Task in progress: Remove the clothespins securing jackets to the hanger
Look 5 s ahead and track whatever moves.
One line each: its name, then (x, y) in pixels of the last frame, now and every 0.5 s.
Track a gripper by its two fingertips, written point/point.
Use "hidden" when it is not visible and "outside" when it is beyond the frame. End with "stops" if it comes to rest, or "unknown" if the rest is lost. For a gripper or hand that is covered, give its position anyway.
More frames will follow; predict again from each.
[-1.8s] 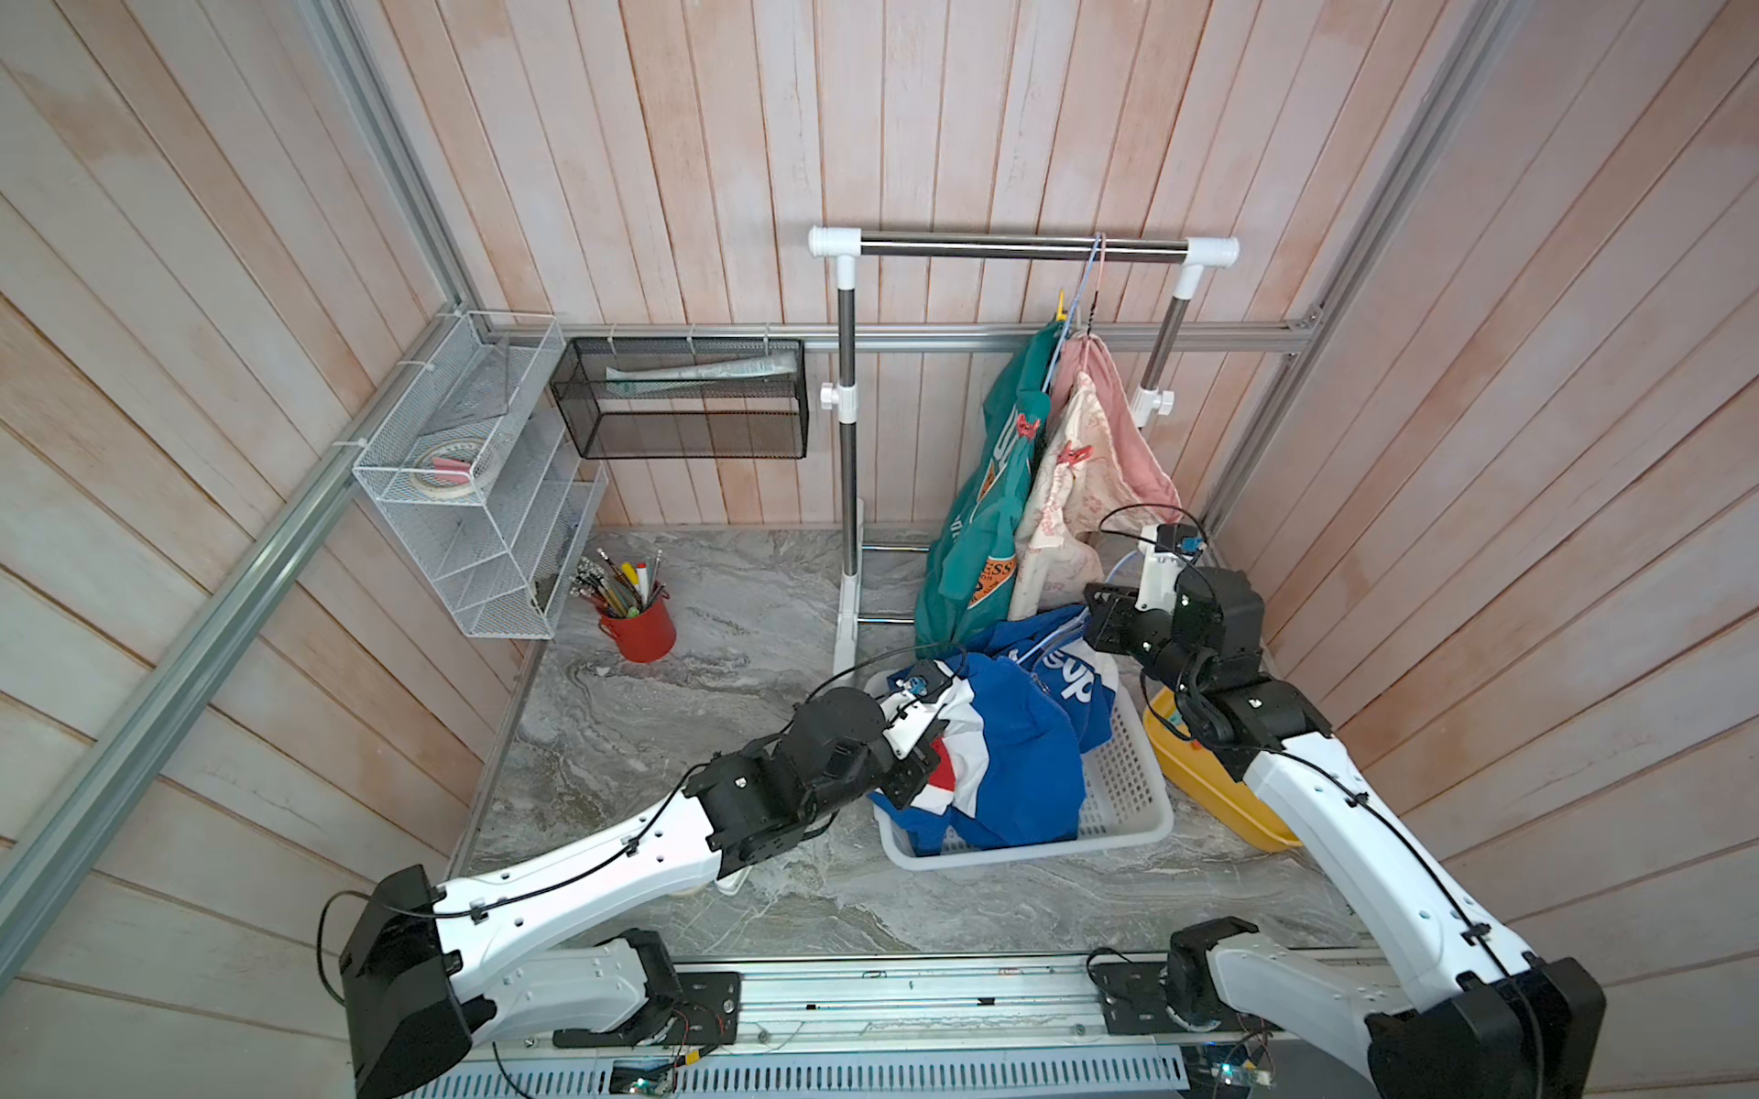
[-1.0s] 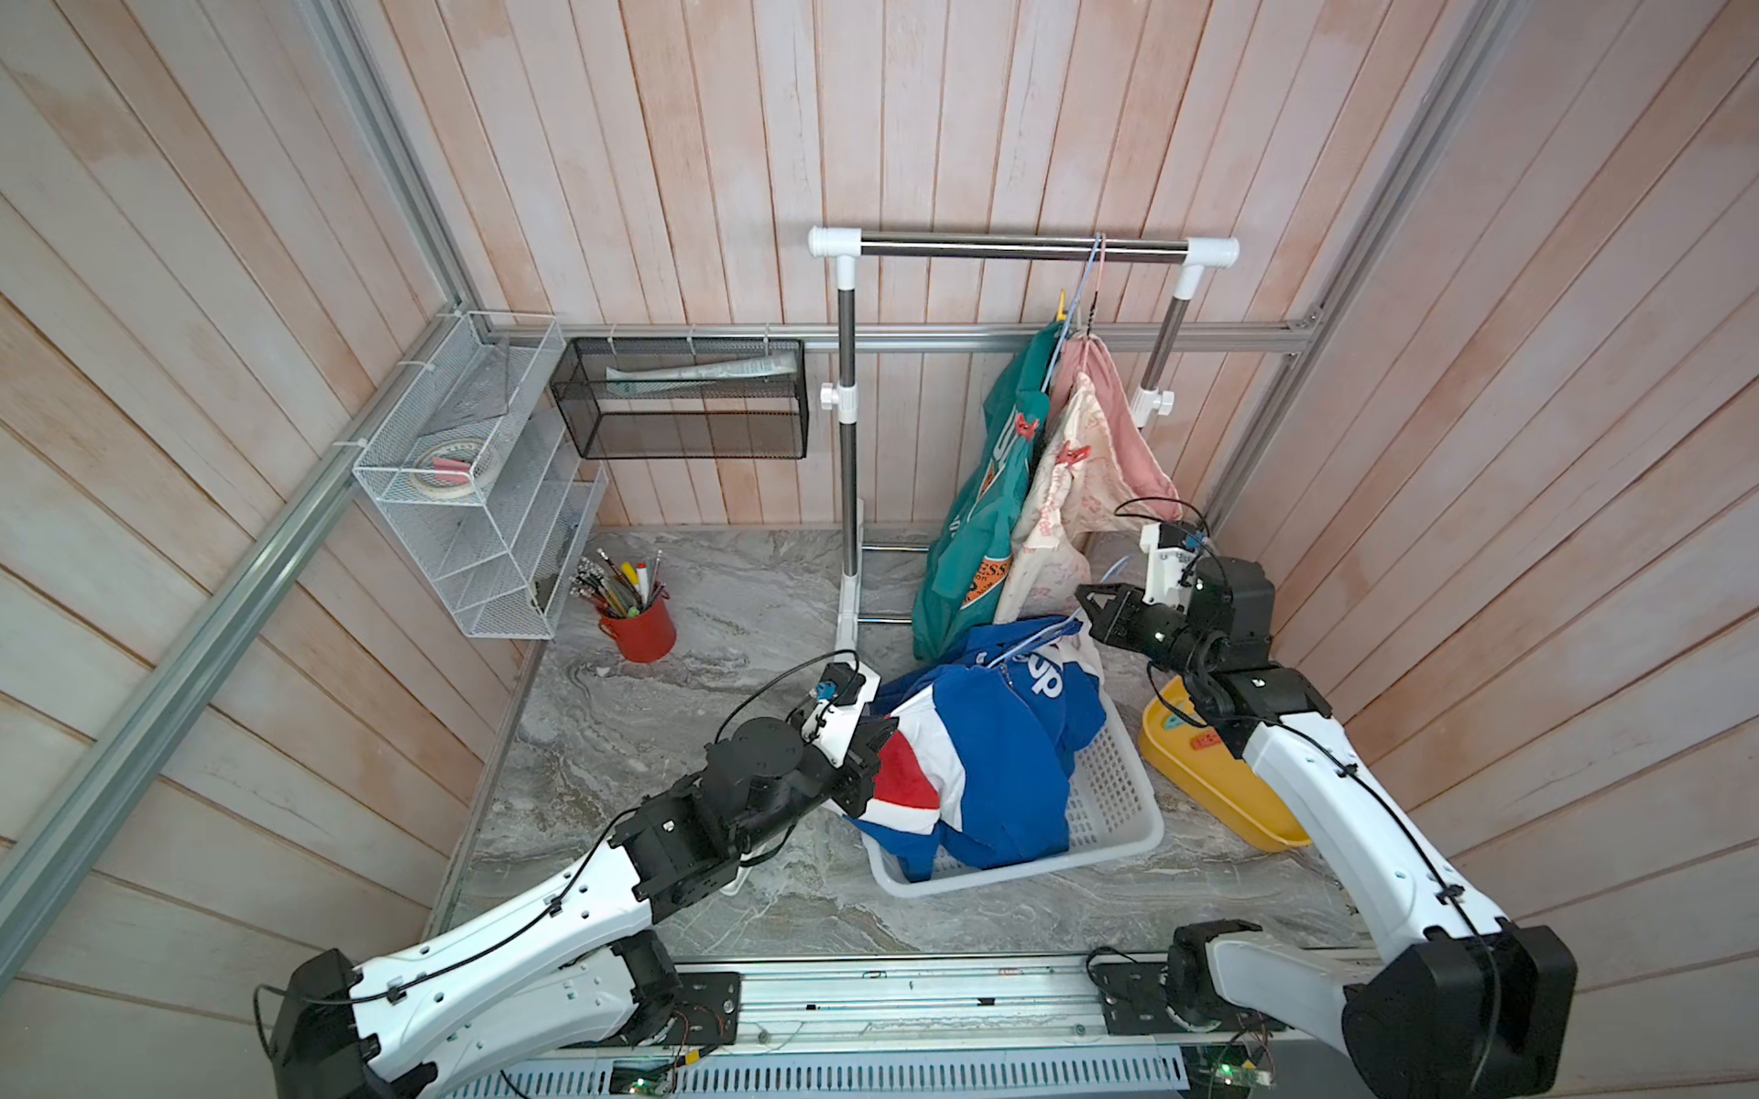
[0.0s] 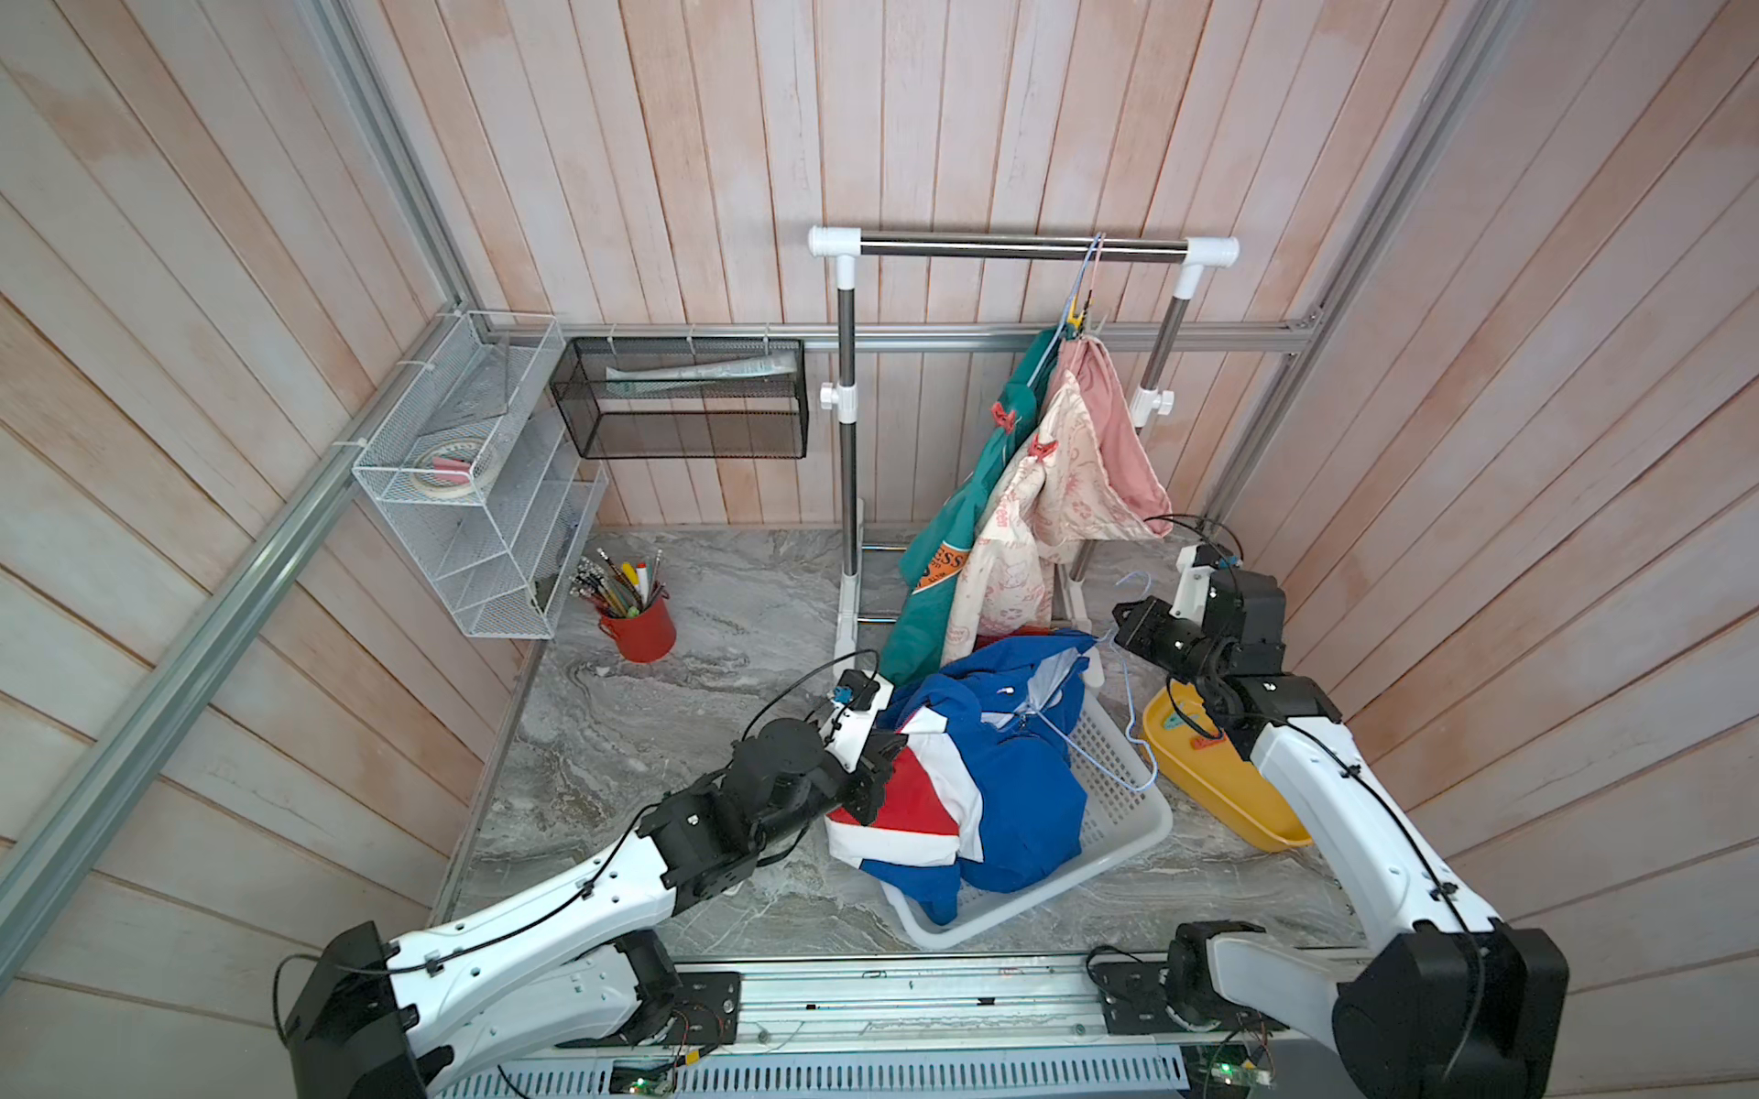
thin blue wire hanger: (1058, 698) (1049, 707) (1039, 717) (1039, 714) (1033, 701) (1032, 685) (1021, 669) (998, 651) (972, 616) (978, 635) (936, 674)
robot's left gripper: (905, 735)/(906, 735) (954, 746)/(954, 746) (963, 749)/(986, 767) (953, 757)/(992, 817) (1009, 739)/(1051, 803) (1036, 755)/(1036, 756) (974, 733)/(975, 734) (934, 731)/(935, 732) (861, 680)/(862, 682) (857, 682)/(858, 683) (841, 723)/(842, 725)
robot's right gripper: (1119, 608)/(1122, 610) (1113, 606)/(1116, 607) (1092, 608)/(1095, 609) (1095, 606)/(1098, 607) (1088, 602)/(1091, 603) (1087, 601)/(1090, 603) (1121, 547)/(1183, 567) (1169, 543)/(1236, 571) (1159, 564)/(1226, 591) (1142, 572)/(1207, 598) (1122, 578)/(1183, 601)

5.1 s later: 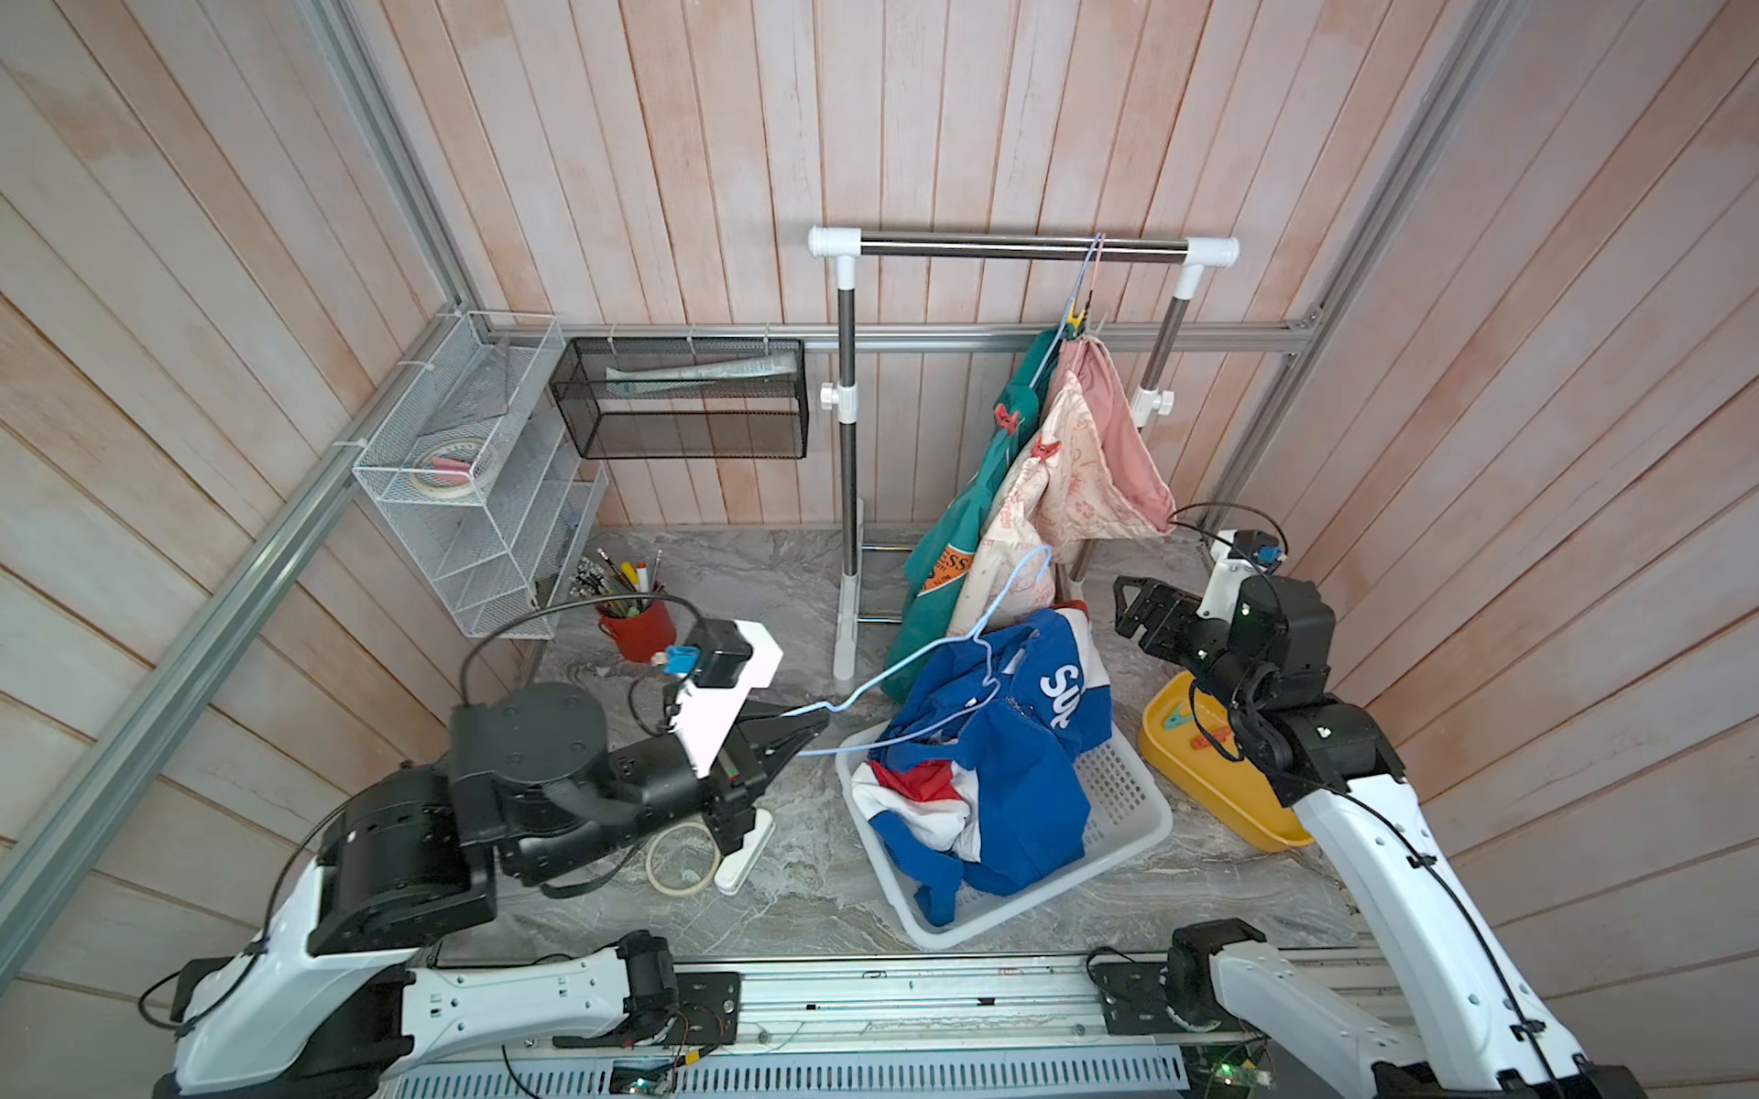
blue jacket: (992, 761) (992, 761) (992, 761) (992, 761) (992, 761) (991, 763) (984, 771) (981, 788) (978, 789) (965, 773) (950, 748)
white laundry basket: (1003, 800) (1003, 800) (1003, 800) (1003, 800) (1003, 800) (1003, 800) (1003, 800) (1003, 800) (996, 794) (981, 782) (959, 759)
thin blue wire hanger: (929, 679) (821, 460) (828, 351) (867, 326) (890, 354) (900, 369) (897, 374) (910, 378) (926, 376) (922, 377) (897, 378)
robot's left gripper: (821, 716)/(822, 717) (721, 563)/(723, 564) (826, 418)/(828, 418) (824, 367)/(826, 368) (843, 428)/(844, 428) (795, 487)/(864, 499) (824, 639)/(881, 664) (899, 761)/(934, 779) (916, 783)/(952, 799) (876, 733)/(913, 752) (863, 695)/(909, 721)
robot's right gripper: (1119, 582)/(1180, 604) (1107, 595)/(1166, 616) (1095, 588)/(1151, 609) (1090, 592)/(1146, 612) (1096, 593)/(1151, 615) (1066, 618)/(1113, 635) (1040, 674)/(1043, 675) (1021, 748)/(1024, 749) (1043, 742)/(1076, 759) (1049, 671)/(1089, 682) (1016, 701)/(1049, 708)

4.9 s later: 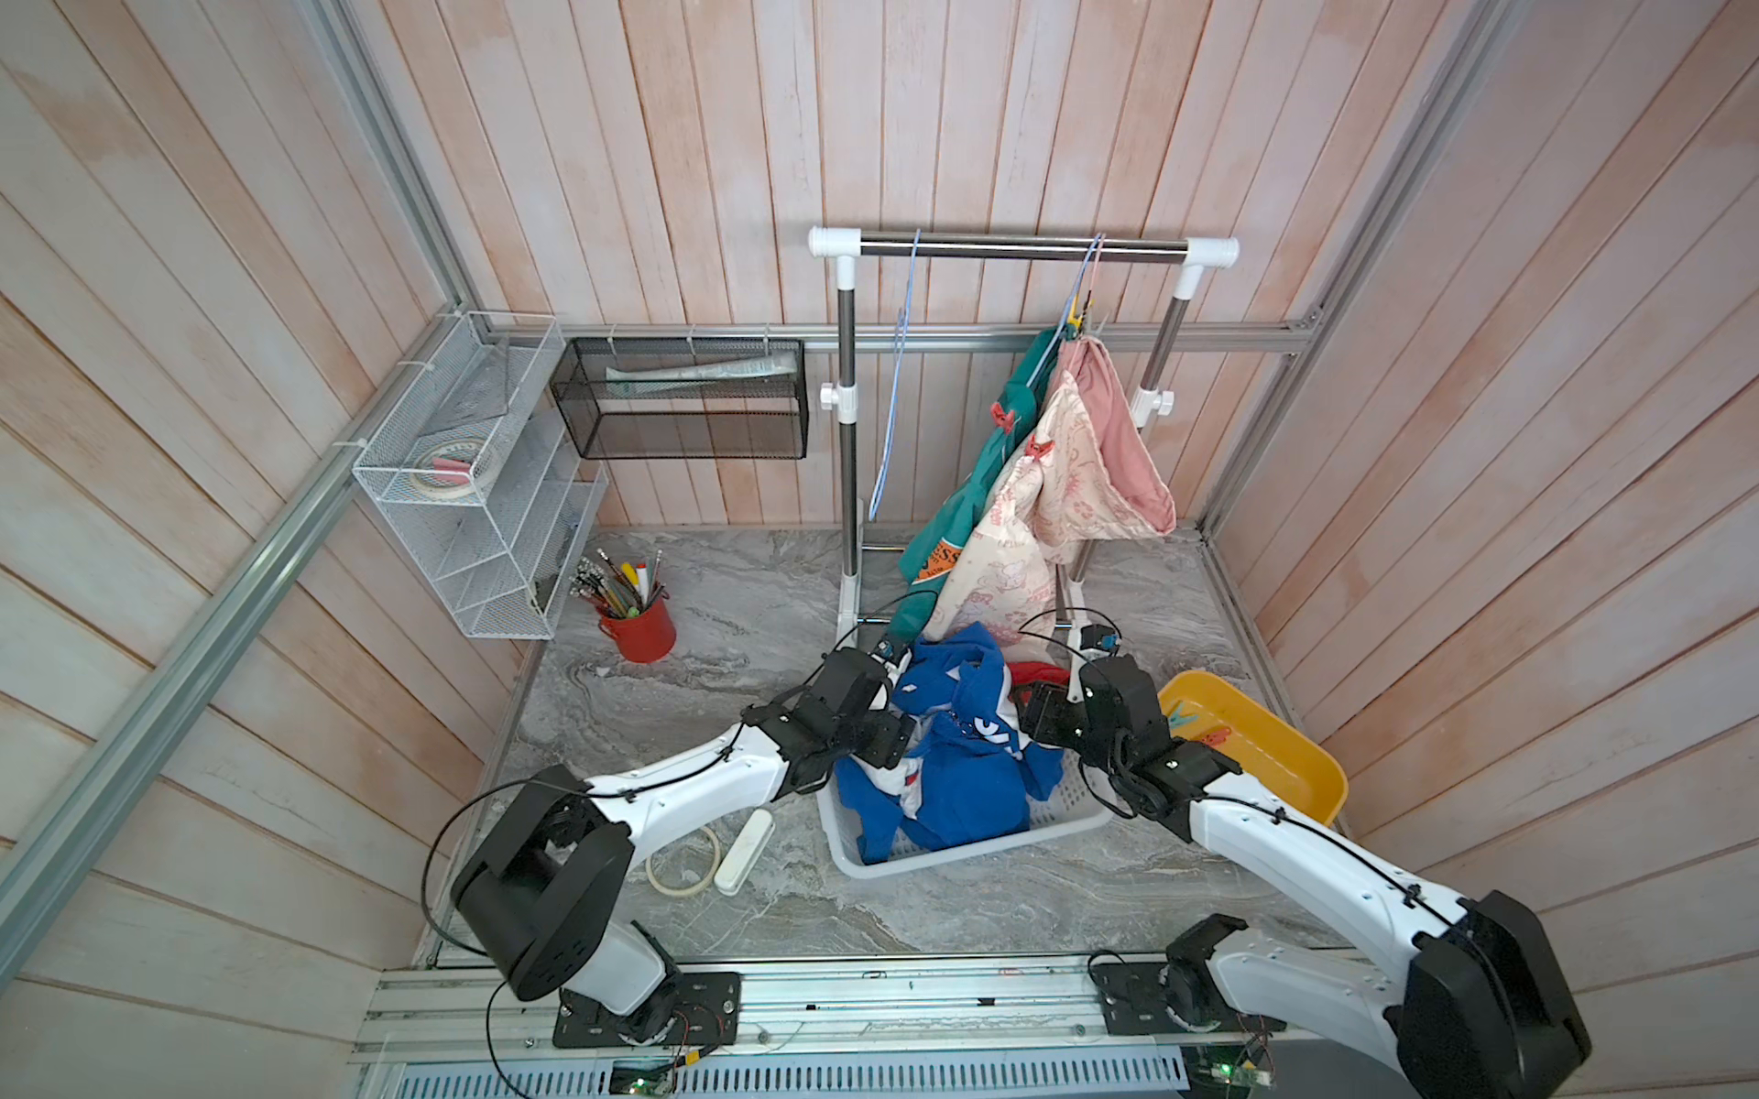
teal jacket: (973, 508) (973, 508) (973, 508) (973, 508) (973, 507) (967, 493) (936, 483) (901, 495) (843, 545) (799, 575) (773, 593)
pale blue hanger: (1050, 349) (1050, 349) (1050, 349) (1050, 349) (1049, 350) (1036, 337) (990, 311) (939, 308) (854, 353) (794, 398) (723, 401)
yellow clothespin: (1075, 319) (1075, 319) (1075, 319) (1075, 319) (1086, 320) (1086, 309) (1046, 287) (1013, 278) (958, 293) (926, 323) (912, 293)
red clothespin: (1006, 418) (1006, 418) (1006, 418) (1006, 418) (998, 414) (977, 397) (924, 379) (855, 397) (742, 467) (654, 540) (542, 603)
robot's left gripper: (866, 700)/(911, 726) (850, 631)/(910, 665) (917, 471)/(969, 492) (947, 453)/(990, 468) (982, 463)/(995, 468) (966, 445)/(968, 446) (930, 424)/(932, 425) (851, 462)/(853, 463) (746, 533)/(748, 534) (675, 608)/(677, 609) (563, 661)/(565, 663)
robot's right gripper: (1015, 690)/(1048, 697) (1014, 751)/(1043, 759) (1026, 753)/(1065, 768) (1036, 707)/(1084, 721) (1048, 688)/(1102, 703) (1054, 684)/(1109, 700) (1061, 667)/(1116, 683) (1059, 630)/(1113, 644) (1065, 588)/(1117, 604) (1088, 532)/(1137, 554) (1089, 515)/(1138, 537)

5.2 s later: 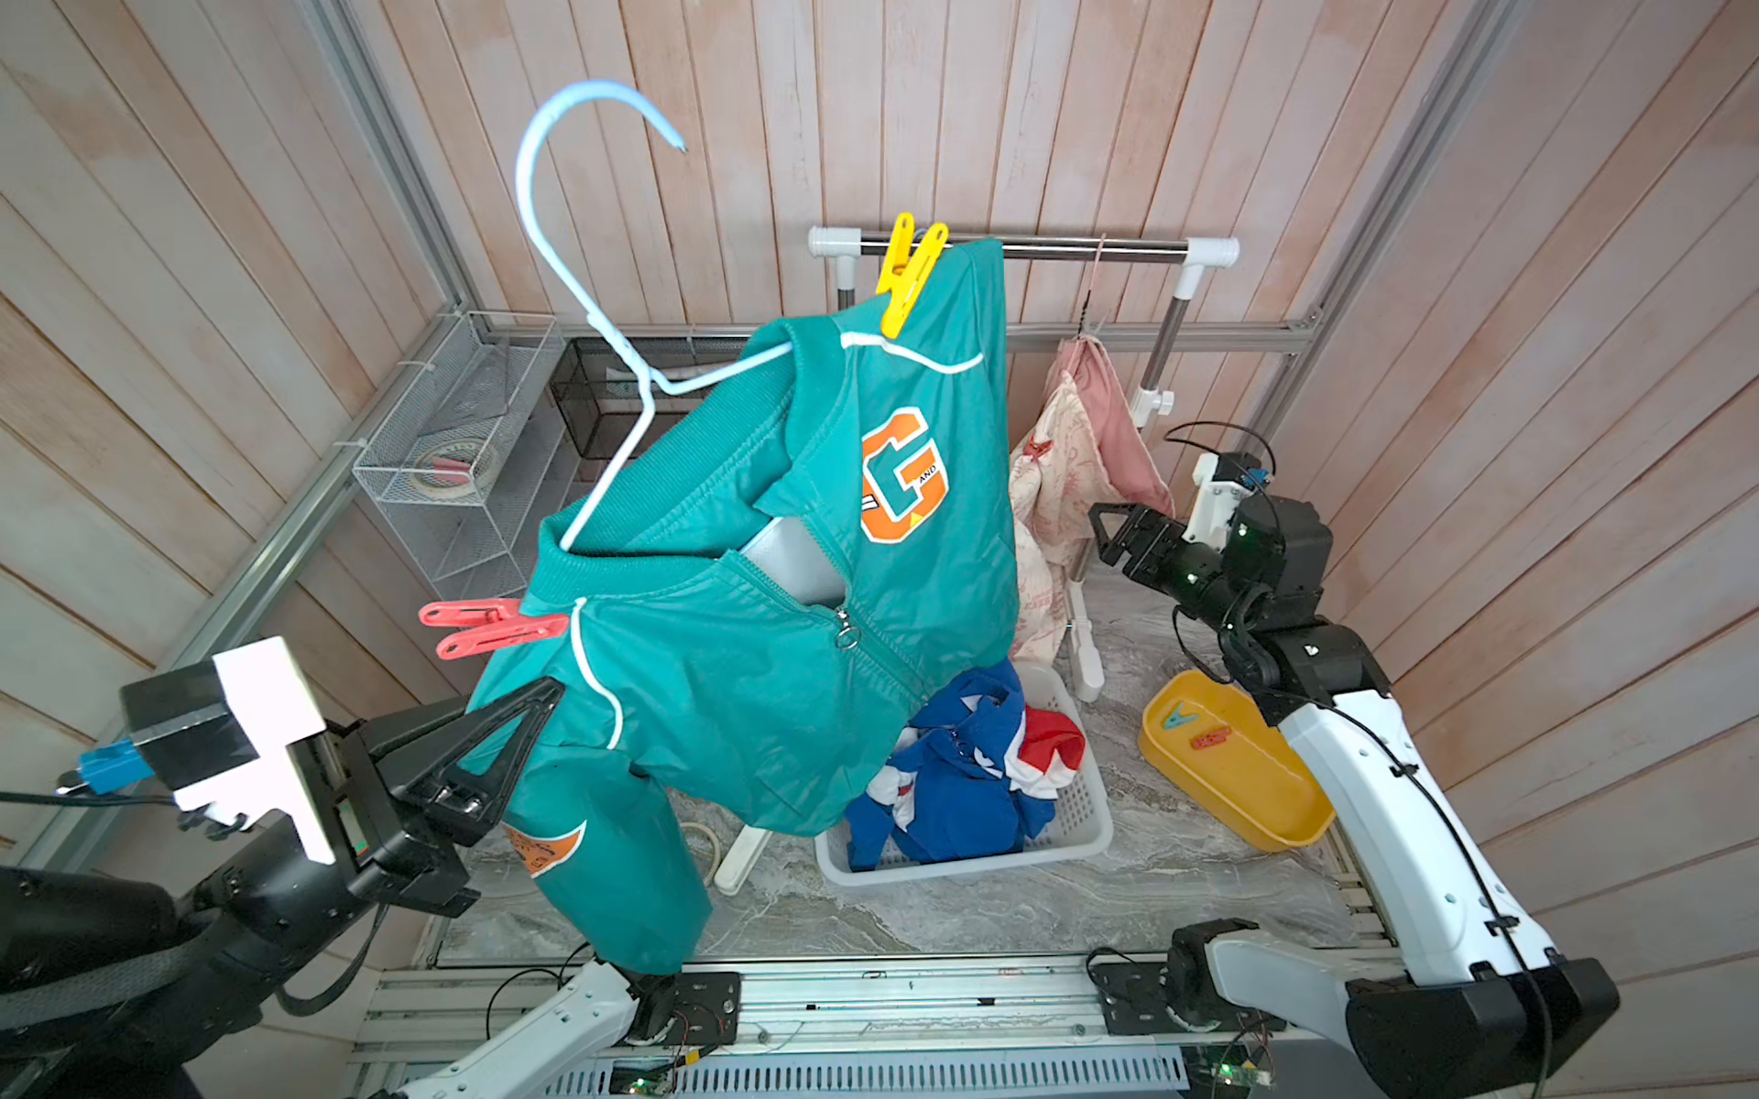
teal jacket: (764, 599) (845, 611) (925, 623) (998, 630) (1039, 619) (1063, 616) (1018, 645) (960, 680) (954, 713) (961, 746) (964, 751)
pale blue hanger: (693, 398) (822, 420) (952, 442) (1064, 458) (1110, 452) (1128, 454) (1038, 486) (974, 529) (974, 584) (989, 640) (1001, 655)
yellow clothespin: (907, 275) (1016, 328) (1125, 381) (1224, 424) (1281, 428) (1305, 436) (1193, 457) (1100, 501) (1086, 559) (1090, 620) (1087, 628)
red clothespin: (495, 626) (629, 590) (764, 554) (881, 522) (929, 508) (955, 506) (892, 549) (847, 591) (861, 633) (890, 676) (907, 687)
robot's left gripper: (566, 672)/(568, 675) (662, 668)/(663, 671) (786, 615)/(788, 617) (880, 582)/(880, 584) (938, 571)/(938, 572) (958, 552)/(958, 554) (899, 597)/(900, 598) (840, 647)/(840, 649) (853, 686)/(854, 687) (882, 727)/(883, 729) (884, 717)/(885, 718)
robot's right gripper: (1094, 508)/(1143, 530) (1119, 502)/(1171, 524) (1092, 583)/(1133, 598) (1088, 611)/(1121, 618) (1116, 628)/(1154, 640) (1138, 615)/(1179, 628) (1103, 635)/(1135, 645) (984, 675)/(1011, 679) (983, 715)/(1011, 724) (1029, 711)/(1065, 737) (1098, 683)/(1133, 717)

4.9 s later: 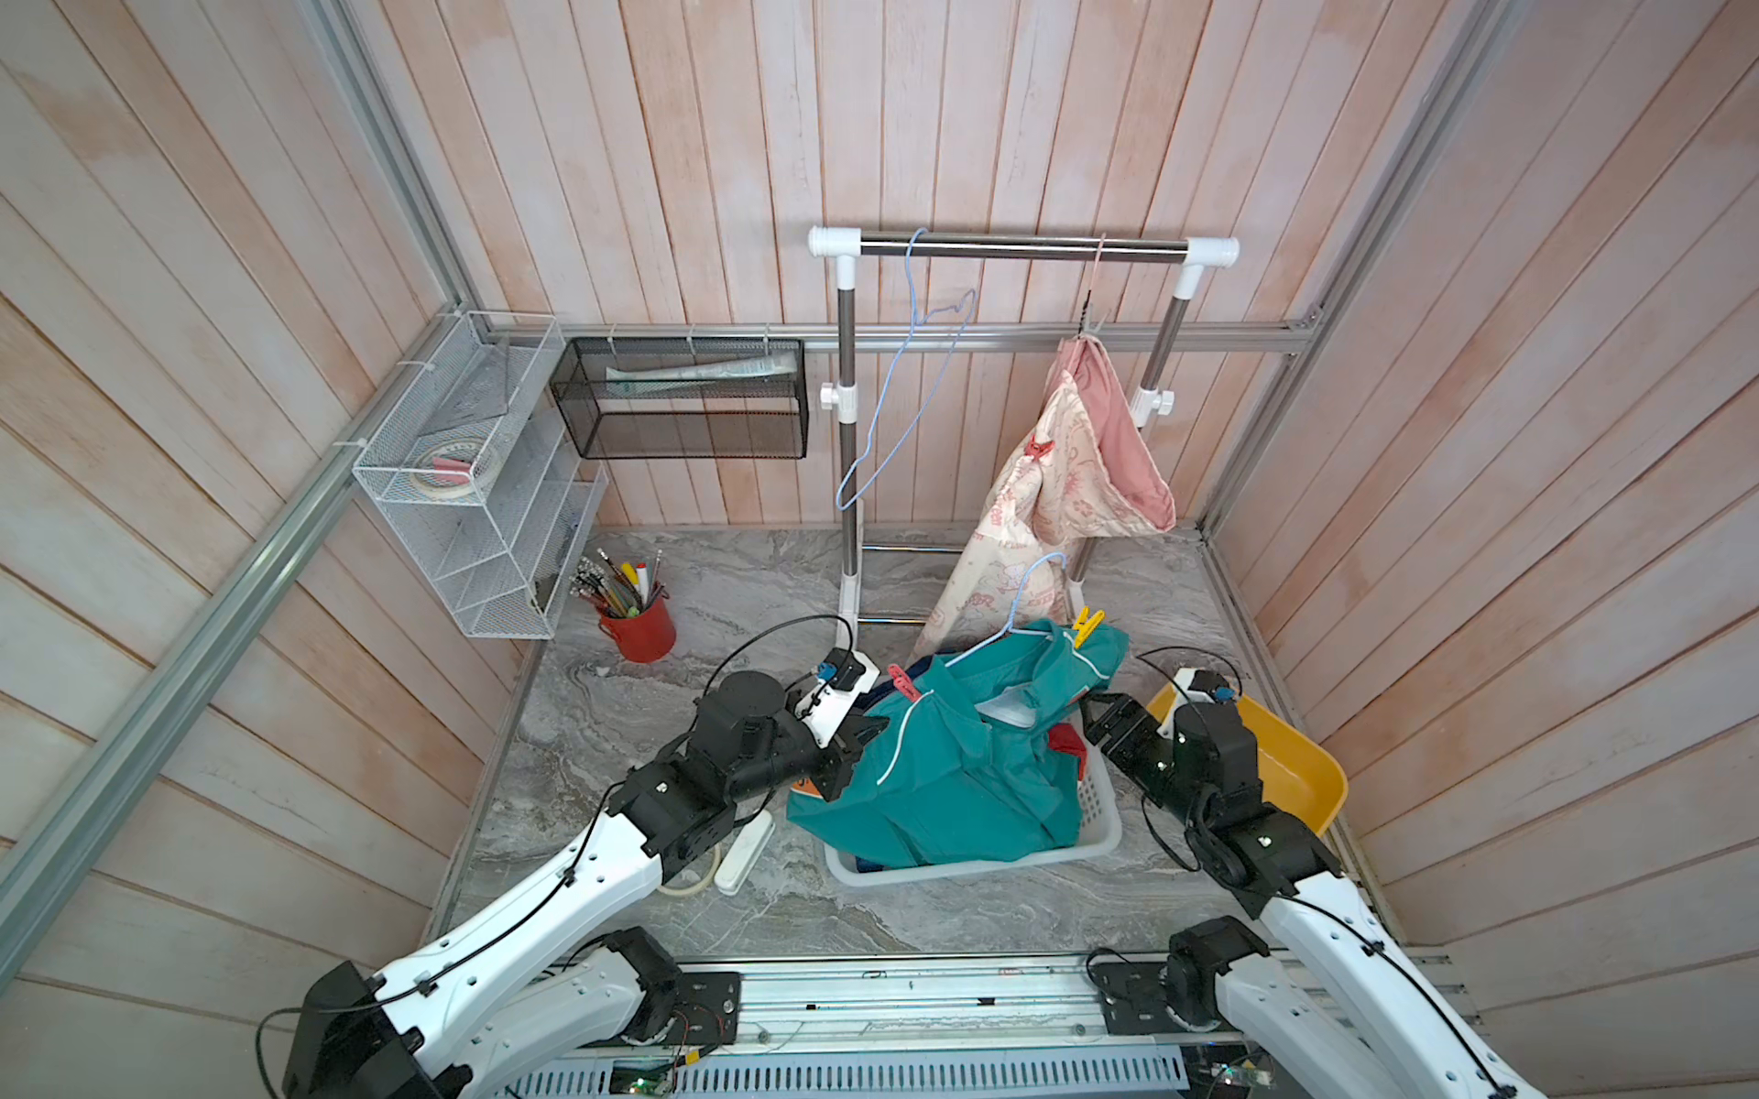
pale blue hanger: (998, 651) (1014, 670) (1053, 725) (1050, 728) (1051, 732) (1052, 733) (1055, 739) stops
yellow clothespin: (1086, 626) (1091, 632) (1108, 657) (1110, 657) (1111, 661) (1113, 664) (1113, 668) (1113, 668) (1113, 670) (1111, 675) (1167, 688)
red clothespin: (901, 684) (929, 701) (981, 767) (981, 772) (985, 774) (986, 777) (989, 783) stops
robot's left gripper: (884, 719)/(885, 720) (902, 727)/(903, 728) (935, 762)/(936, 764) (940, 772)/(940, 774) (943, 776)/(944, 778) stops
robot's right gripper: (1086, 696)/(1122, 730) (1131, 625)/(1160, 659) (1161, 628)/(1187, 658) (1138, 642)/(1159, 672) (1111, 628)/(1131, 651) (1105, 646)/(1123, 664) (1110, 644)/(1126, 660) (1114, 640)/(1129, 654) (1118, 645)/(1128, 654) (1122, 654)/(1125, 656) (1174, 644)/(1176, 648)

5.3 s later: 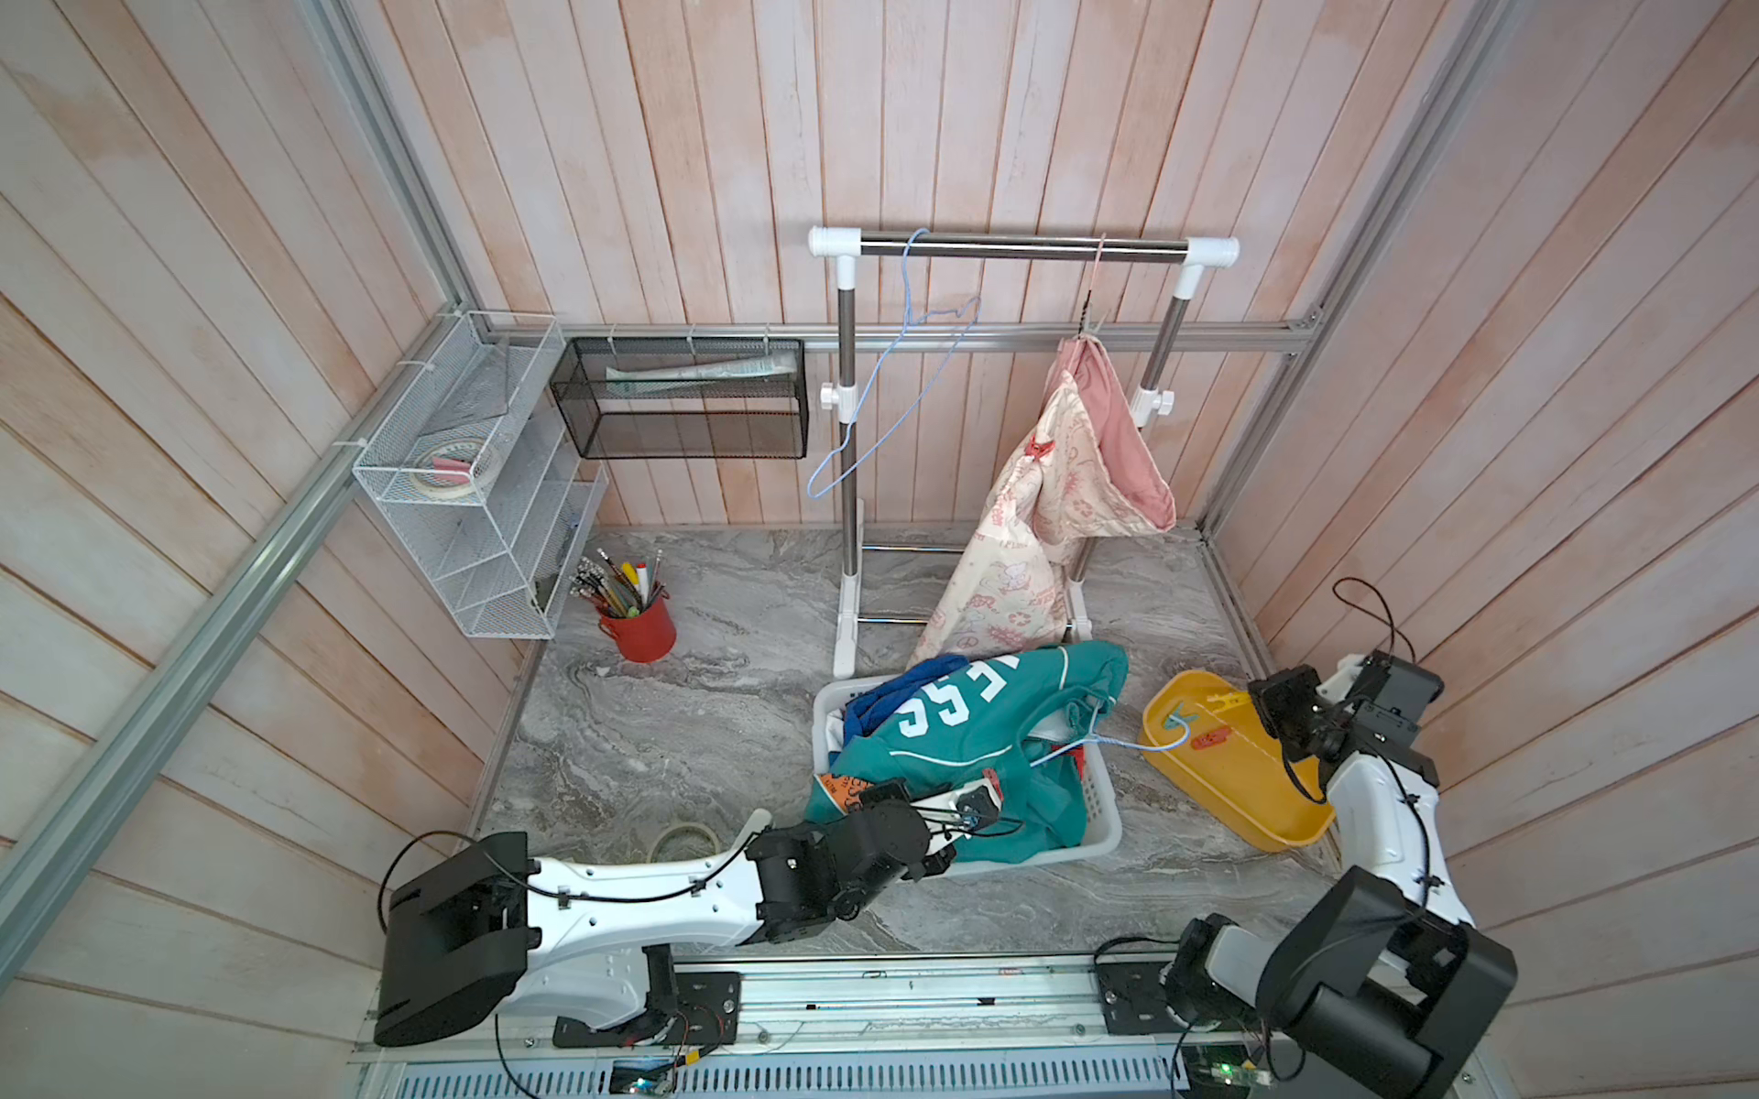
pale blue hanger: (1058, 745) (1056, 738) (1027, 688) (1006, 667) stops
yellow clothespin: (1228, 703) (1240, 738) hidden hidden hidden hidden hidden hidden hidden hidden hidden
red clothespin: (992, 791) (990, 784) (950, 732) (931, 709) stops
robot's left gripper: (950, 789)/(951, 791) (950, 790)/(951, 791) (925, 759)/(926, 760) (911, 746)/(912, 747) (913, 748)/(914, 749) (913, 748)/(914, 749) (909, 745)/(918, 753) (880, 707)/(927, 753) (906, 681)/(942, 715) (924, 683)/(943, 702) (932, 689)/(939, 695)
robot's right gripper: (1251, 685)/(1252, 688) (1251, 713)/(1262, 744) (1165, 648)/(1190, 670) (1046, 686)/(1078, 679) (1019, 625)/(1053, 617) (1008, 621)/(1030, 614) (1011, 622)/(1014, 620) stops

